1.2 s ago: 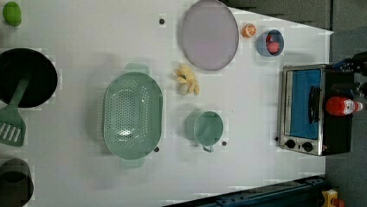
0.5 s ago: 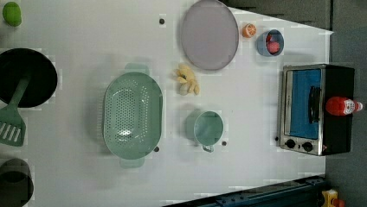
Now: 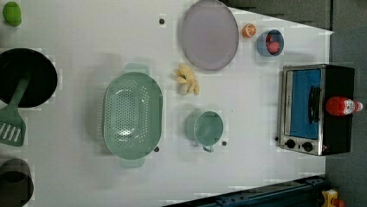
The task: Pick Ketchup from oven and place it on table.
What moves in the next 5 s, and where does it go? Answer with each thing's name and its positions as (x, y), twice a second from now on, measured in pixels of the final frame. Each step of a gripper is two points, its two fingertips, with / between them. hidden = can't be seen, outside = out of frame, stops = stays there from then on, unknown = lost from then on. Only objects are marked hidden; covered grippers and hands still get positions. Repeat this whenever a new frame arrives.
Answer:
red ketchup bottle: (342, 106) (342, 107) (342, 108) (342, 109) hidden hidden hidden hidden (268, 99) (255, 103) (244, 101)
robot gripper: outside outside outside (339, 98)/(342, 123) outside outside outside outside (253, 106)/(271, 119) (241, 106)/(257, 119) (235, 102)/(248, 118)

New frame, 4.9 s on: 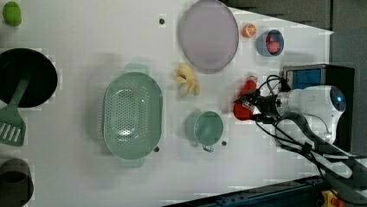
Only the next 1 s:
robot gripper: (233, 102)/(248, 117) (239, 102)/(252, 120) (300, 81)/(306, 106)

